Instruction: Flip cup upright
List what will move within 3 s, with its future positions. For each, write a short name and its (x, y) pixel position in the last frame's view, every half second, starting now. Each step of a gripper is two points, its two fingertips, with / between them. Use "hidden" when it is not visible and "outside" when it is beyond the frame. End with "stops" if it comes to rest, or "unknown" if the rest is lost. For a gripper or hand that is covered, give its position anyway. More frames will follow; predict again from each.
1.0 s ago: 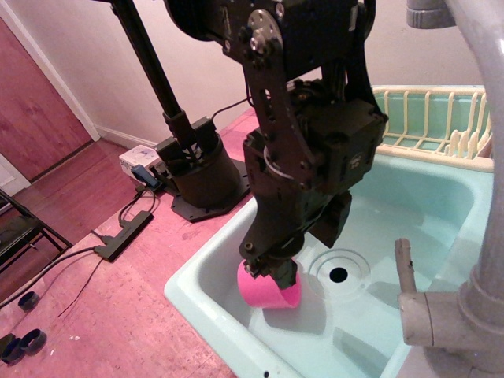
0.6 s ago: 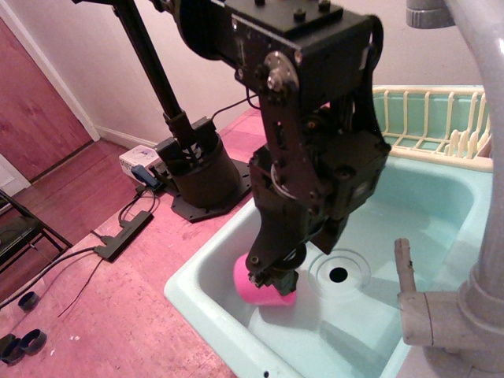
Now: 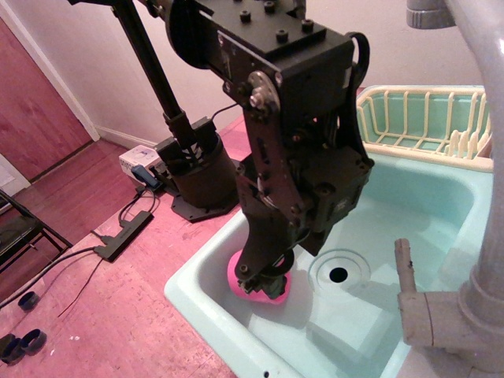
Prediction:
pink cup: (260, 276) (261, 272) (257, 278) (262, 282) (281, 312) (309, 318) (317, 317)
black robot gripper: (275, 298)/(313, 255) (266, 294)/(304, 254) (237, 282)/(275, 247) (246, 281)/(276, 249) (298, 306)/(310, 280) (333, 319)/(347, 282) (334, 268)/(356, 218)

